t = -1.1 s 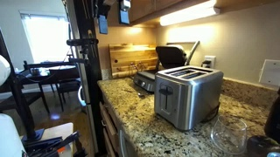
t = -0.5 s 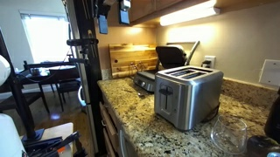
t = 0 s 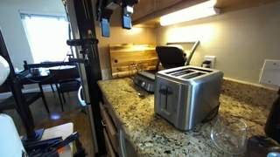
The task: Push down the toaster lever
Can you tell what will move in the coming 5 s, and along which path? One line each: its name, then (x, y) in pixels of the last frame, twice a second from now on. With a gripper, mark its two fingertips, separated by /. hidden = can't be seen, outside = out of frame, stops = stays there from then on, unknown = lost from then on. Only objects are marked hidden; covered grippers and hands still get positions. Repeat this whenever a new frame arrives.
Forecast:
black toaster lever: (165, 91) (165, 91) (165, 91) (165, 91) (165, 91) (165, 91) (165, 91) (165, 91) (165, 92) (165, 97) (165, 104)
gripper: (127, 29)/(108, 36) (147, 42)/(129, 45) (153, 60)/(140, 59) (153, 62)/(140, 60) (155, 67)/(142, 65) (163, 81)/(149, 76) (159, 90)/(151, 85) (156, 88)/(156, 88) (161, 89)/(161, 89) (160, 95)/(160, 95) (162, 105)/(161, 105)

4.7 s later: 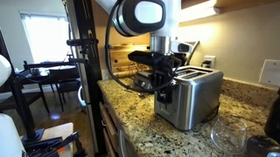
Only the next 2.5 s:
gripper: (160, 101)/(160, 101) (162, 105)/(162, 105) (161, 103)/(161, 103) (160, 83)/(160, 83) (156, 74)/(151, 72) (152, 69)/(139, 64)

